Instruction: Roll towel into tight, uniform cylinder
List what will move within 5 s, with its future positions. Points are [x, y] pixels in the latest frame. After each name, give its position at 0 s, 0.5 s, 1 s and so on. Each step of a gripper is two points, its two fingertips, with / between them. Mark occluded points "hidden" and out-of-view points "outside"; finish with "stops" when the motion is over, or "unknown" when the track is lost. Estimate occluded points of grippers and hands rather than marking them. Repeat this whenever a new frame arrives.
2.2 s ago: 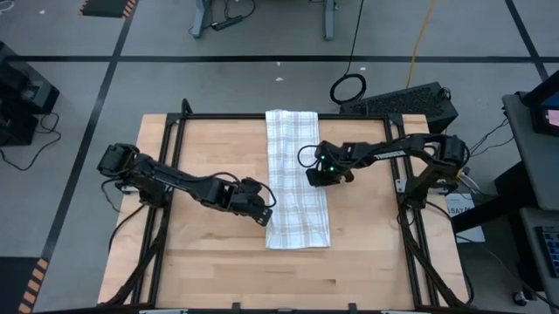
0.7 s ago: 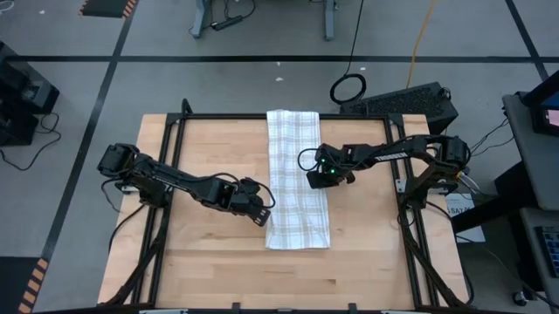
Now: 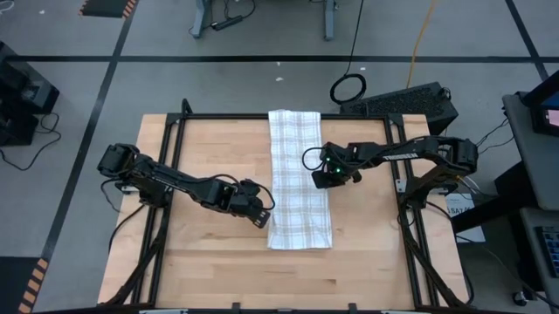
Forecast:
robot's left gripper: [255, 205]/[262, 210] [255, 206]/[262, 211] [258, 205]/[265, 211] [283, 213]/[286, 221] [275, 215]/[279, 222] [265, 222]/[270, 228] [282, 204]/[284, 211] [282, 199]/[283, 203] [281, 209]/[282, 213] [275, 207]/[277, 211] [275, 210]/[278, 213]
robot's right gripper: [325, 188]/[325, 188] [327, 187]/[327, 187] [334, 184]/[334, 184] stops

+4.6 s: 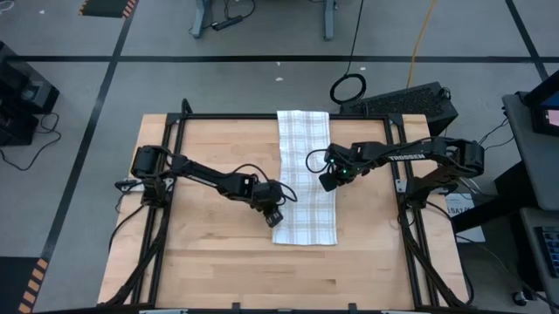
robot's left gripper: [275, 208]/[277, 211] [275, 210]/[278, 213] [279, 216]/[279, 216] [277, 230]/[277, 230] [281, 224]/[284, 227] [275, 224]/[278, 227] [272, 232]/[276, 236] [275, 240]/[279, 247] [273, 245]/[277, 253] stops
robot's right gripper: [335, 183]/[335, 183] [334, 183]/[334, 183] [338, 185]/[338, 185] [338, 182]/[338, 182] [335, 187]/[335, 187] [337, 192]/[339, 191] [351, 210]/[357, 207] [344, 234]/[352, 231] [345, 246]/[351, 244] [345, 248]/[345, 248] [341, 248]/[341, 248]

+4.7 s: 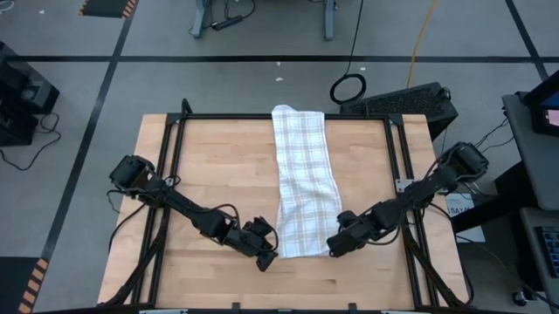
robot's left gripper: [273, 247]/[278, 254] [277, 250]/[281, 258] [279, 247]/[281, 258] [284, 252]/[285, 266] [281, 247]/[283, 256] [276, 245]/[277, 246] [271, 250]/[271, 251] [271, 248]/[272, 249] [270, 247]/[271, 248] [269, 249]/[270, 251] [270, 249]/[272, 255]
robot's right gripper: [344, 249]/[344, 249] [340, 249]/[340, 249] [337, 251]/[337, 251] [335, 252]/[335, 252] [334, 251]/[335, 251] [335, 251]/[335, 251] [332, 253]/[332, 253] [329, 253]/[331, 252] stops

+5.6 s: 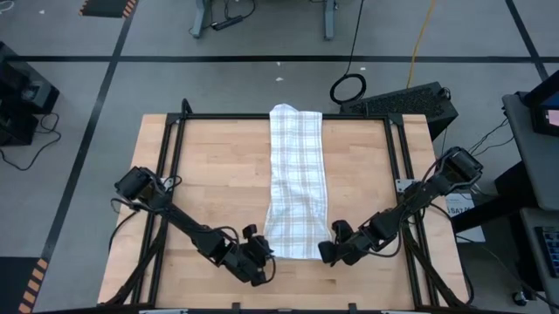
robot's left gripper: [273, 253]/[274, 257] [274, 245]/[275, 255] [275, 249]/[276, 253] [270, 251]/[273, 266] [269, 256]/[270, 272] [272, 250]/[272, 264] [278, 245]/[279, 259] [280, 242]/[280, 243] [278, 254]/[277, 264] [278, 249]/[278, 254] [277, 244]/[277, 244]
robot's right gripper: [325, 258]/[330, 257] [326, 260]/[332, 258] [333, 238]/[337, 235] [337, 233]/[339, 227] [329, 226]/[333, 222] [321, 217]/[326, 216] [320, 217]/[325, 216] [323, 227]/[327, 224] [323, 248]/[327, 244] stops

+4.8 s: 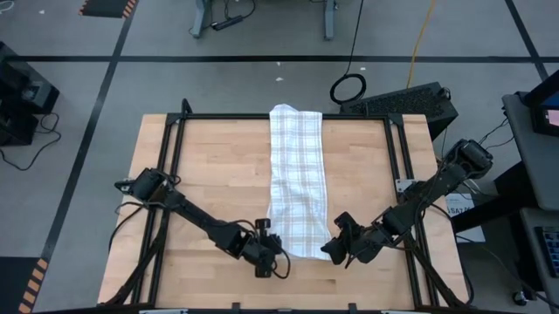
robot's left gripper: [278, 248]/[278, 248] [276, 243]/[276, 243] [271, 243]/[271, 243] [272, 241]/[272, 241] [272, 242]/[272, 242] [271, 244]/[271, 244] [272, 245]/[272, 245] [271, 247]/[271, 248] [266, 255]/[266, 255] stops
robot's right gripper: [322, 249]/[325, 246] [321, 262]/[326, 261] [320, 263]/[325, 262] [318, 261]/[321, 255] stops

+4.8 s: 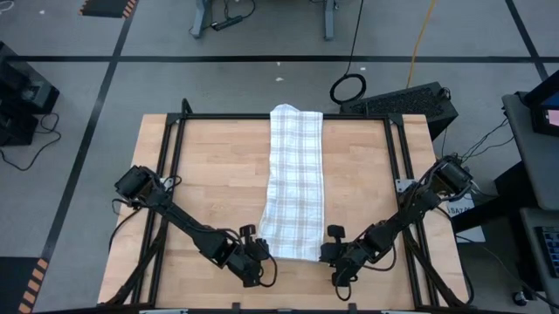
robot's left gripper: [265, 256]/[265, 257] [255, 261]/[255, 270] [249, 256]/[249, 261] [267, 232]/[267, 237] [268, 159]/[270, 160] [261, 142]/[263, 143] [262, 155]/[269, 157] [268, 160]/[274, 162] [276, 159]/[276, 159] [271, 149]/[271, 149] [262, 144]/[268, 146]
robot's right gripper: [320, 260]/[320, 260] [320, 261]/[320, 259] [323, 267]/[323, 262] [326, 265]/[327, 255] [314, 222]/[318, 217] [306, 213]/[310, 210] [281, 211]/[283, 211] [279, 215]/[280, 215] [291, 216]/[292, 216] [294, 223]/[296, 223] [295, 224]/[296, 224]

